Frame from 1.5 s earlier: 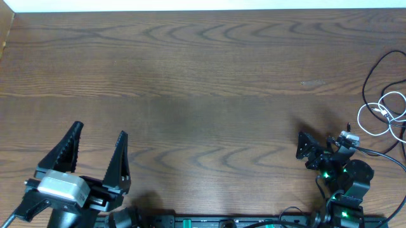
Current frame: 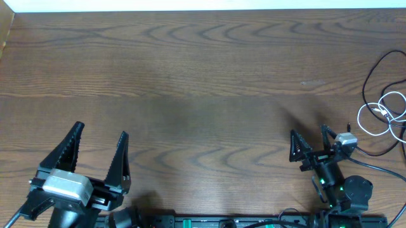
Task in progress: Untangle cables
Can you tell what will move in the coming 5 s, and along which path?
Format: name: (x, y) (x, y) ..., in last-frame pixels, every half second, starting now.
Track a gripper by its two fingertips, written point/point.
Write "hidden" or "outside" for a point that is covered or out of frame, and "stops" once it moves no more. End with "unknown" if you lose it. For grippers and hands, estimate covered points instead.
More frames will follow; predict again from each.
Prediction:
robot's left gripper: (85, 122)/(125, 133) (85, 122)/(125, 133) (92, 128)/(128, 137) (95, 130)/(130, 138) (101, 123)/(132, 131) (133, 109)/(157, 123) (130, 119)/(155, 128) (103, 122)/(127, 119) (104, 132)/(126, 126) stops

